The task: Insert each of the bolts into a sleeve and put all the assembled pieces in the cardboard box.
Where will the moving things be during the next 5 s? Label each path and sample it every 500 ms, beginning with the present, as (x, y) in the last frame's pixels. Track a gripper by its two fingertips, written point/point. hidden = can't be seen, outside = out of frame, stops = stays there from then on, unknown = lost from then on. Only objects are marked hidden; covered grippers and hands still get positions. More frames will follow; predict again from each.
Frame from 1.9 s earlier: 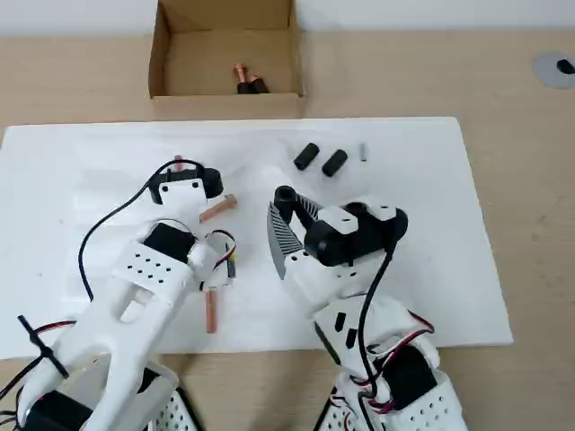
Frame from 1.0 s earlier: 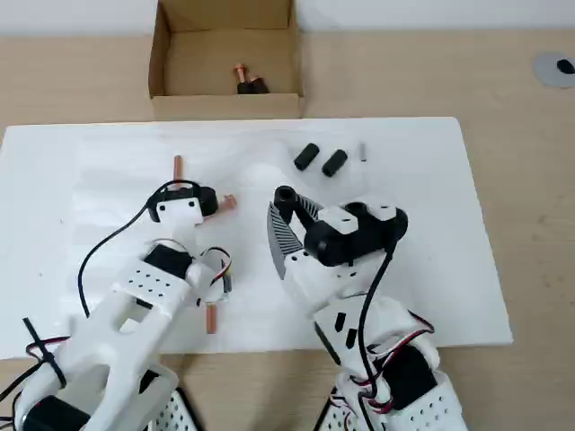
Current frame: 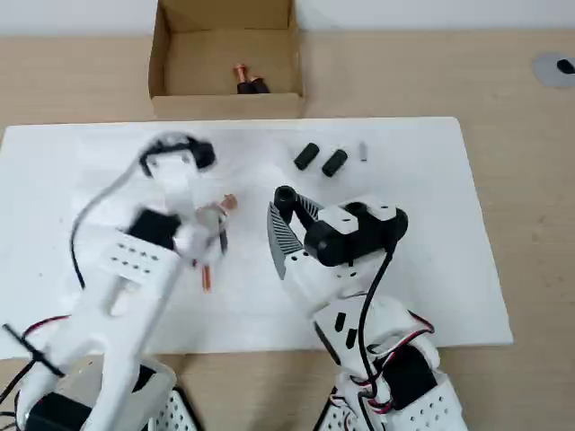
copper bolt: (206, 262) (183, 244) (169, 228) (188, 230) (200, 241) (206, 247) (205, 251) (211, 262) (260, 124) hidden hidden
black sleeve: (285, 202) (250, 230) (220, 256) (211, 269) (212, 270) (212, 271) (212, 272) (219, 277) (264, 135) hidden hidden
left gripper: (199, 240)/(213, 242) (172, 226)/(189, 224) (153, 213)/(175, 208) (170, 211)/(192, 206) (183, 222)/(206, 220) (190, 226)/(214, 229) (186, 227)/(213, 232) (173, 239)/(217, 248) (137, 230)/(188, 231) (146, 223)/(193, 222) (155, 210)/(199, 208)
right gripper: (270, 202)/(296, 193) (236, 233)/(260, 219) (206, 262)/(228, 243) (197, 274)/(219, 254) (198, 275)/(220, 254) (199, 275)/(220, 255) (199, 277)/(219, 255) (206, 284)/(226, 264) (246, 133)/(271, 124) (263, 69)/(286, 64) (270, 58)/(290, 54)

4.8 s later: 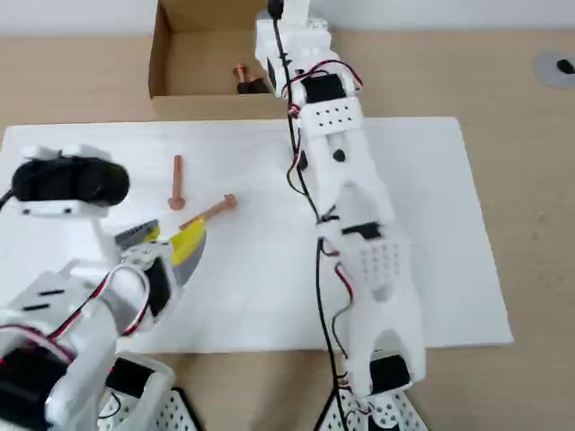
copper bolt: (209, 213) (209, 213) (209, 213) (209, 213) (209, 213) (211, 215) (213, 218) (215, 218) (217, 218) (220, 218) hidden
copper bolt: (177, 183) (177, 183) (177, 183) (177, 183) (177, 183) hidden hidden hidden hidden hidden (208, 177)
left gripper: (158, 221)/(203, 219) (151, 193)/(194, 191) (155, 177)/(196, 173) (166, 182)/(203, 171) (165, 199)/(201, 202) (175, 205)/(205, 219) (185, 211)/(209, 236) (196, 211)/(216, 235) (207, 209)/(223, 230) (219, 208)/(230, 224) (229, 163)/(242, 172)
right gripper: (270, 49)/(289, 45) (272, 70)/(291, 66) (272, 78)/(295, 75) (270, 79)/(303, 75) (316, 72)/(354, 70) (335, 66)/(375, 65) (355, 60)/(396, 59) (358, 58)/(400, 58) (358, 58)/(400, 58) (358, 58)/(400, 58) (351, 85)/(390, 94)

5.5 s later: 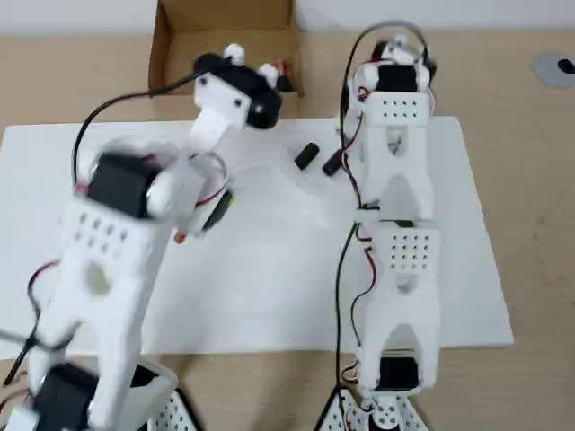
copper bolt: (199, 218) (185, 230) (185, 231) (185, 232) (184, 227) (177, 214) (152, 209) (155, 206) (182, 184) (174, 166) (171, 162)
black sleeve: (334, 163) (334, 163) (335, 163) (335, 164) (335, 145) (337, 88) (342, 41) (306, 159) (254, 224) (225, 227) (205, 239)
left gripper: (199, 205)/(216, 215) (190, 213)/(208, 221) (190, 214)/(208, 222) (190, 215)/(208, 224) (185, 208)/(206, 217) (169, 191)/(196, 198) (134, 186)/(165, 188) (129, 186)/(162, 185) (161, 161)/(190, 159) (148, 147)/(176, 142) (144, 145)/(170, 138)
right gripper: (343, 139)/(378, 151) (329, 150)/(361, 169) (328, 153)/(355, 170) (327, 155)/(349, 170) (326, 137)/(346, 150) (325, 79)/(349, 90) (325, 35)/(358, 38) (290, 155)/(321, 151) (241, 224)/(264, 213) (212, 226)/(235, 212) (191, 241)/(212, 221)

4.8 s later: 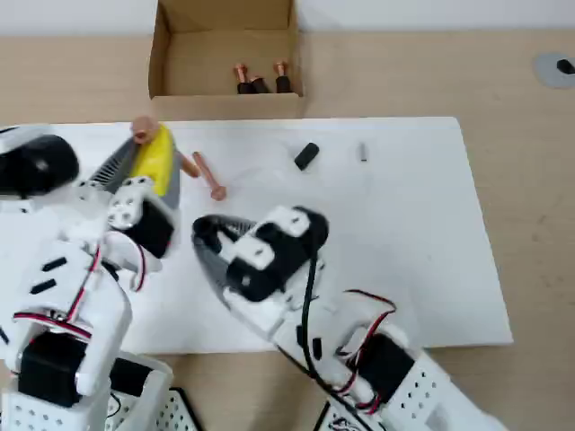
copper bolt: (167, 150) (178, 181) (185, 212) (186, 220) (188, 229) (194, 240) (203, 245) (229, 201) (262, 89) hidden hidden
black sleeve: (208, 233) (201, 247) (203, 251) (204, 251) (204, 252) (203, 253) (206, 252) (232, 207) (265, 97) hidden hidden
left gripper: (138, 134)/(164, 126) (152, 163)/(178, 155) (158, 189)/(188, 184) (161, 197)/(190, 194) (163, 207)/(192, 205) (175, 228)/(207, 229) (185, 249)/(223, 258) (178, 248)/(217, 259) (180, 226)/(212, 236) (140, 199)/(178, 197) (156, 198)/(191, 185)
right gripper: (193, 233)/(217, 215) (187, 252)/(206, 228) (189, 257)/(210, 232) (190, 257)/(210, 231) (190, 257)/(209, 231) (190, 258)/(210, 231) (193, 255)/(214, 228) (215, 206)/(238, 186) (249, 80)/(275, 73) (260, 35)/(283, 30) (261, 57)/(282, 52)

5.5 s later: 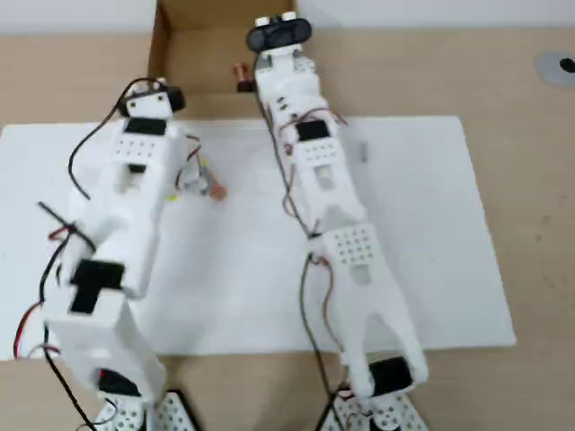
copper bolt: (208, 177) (210, 176) (212, 173) (207, 164) (201, 154) (200, 164) (206, 204) (212, 244) (213, 252) stops
left gripper: (172, 198)/(205, 172) (173, 176)/(206, 157) (182, 178)/(209, 156) (187, 169)/(210, 155) (191, 161)/(210, 153) (193, 170)/(208, 170) (194, 204)/(201, 212) (194, 238)/(194, 254) (193, 250)/(201, 253) (192, 255)/(211, 241) (189, 263)/(213, 237)
right gripper: (261, 79)/(281, 75) (261, 79)/(281, 75) (262, 79)/(282, 75) (264, 83)/(287, 78) (265, 87)/(292, 82) (282, 81)/(314, 76) (321, 61)/(360, 56) (360, 40)/(407, 36) (371, 36)/(420, 33) (375, 37)/(425, 35) (382, 34)/(436, 31)

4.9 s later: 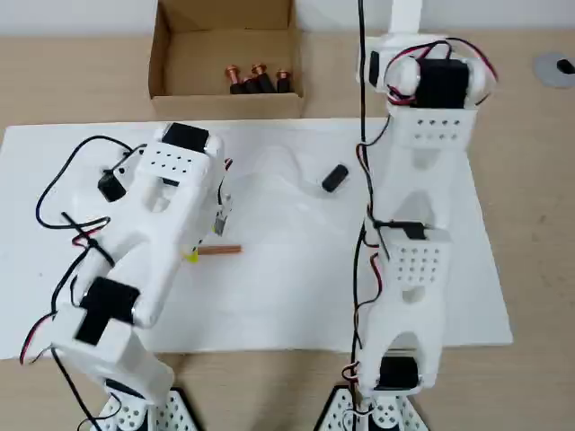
copper bolt: (212, 251) (211, 263) (212, 260) (213, 259) (210, 255) (194, 244) (179, 233) (179, 230) (187, 233) stops
left gripper: (191, 260)/(218, 232) (184, 271)/(206, 248) (187, 268)/(207, 250) (193, 261)/(208, 247) (195, 252)/(207, 244) (175, 234)/(196, 236) (154, 217)/(184, 228) (150, 214)/(185, 228) (155, 219)/(193, 232) (157, 220)/(194, 234) (160, 221)/(195, 236)
right gripper: (378, 38)/(429, 36) (402, 13)/(494, 15) (490, 11)/(571, 7) (452, 95)/(517, 98) (415, 160)/(466, 170) (380, 151)/(427, 165) (346, 143)/(388, 161) (310, 142)/(351, 163) (286, 150)/(328, 171) (307, 168)/(351, 184) (308, 169)/(357, 182)

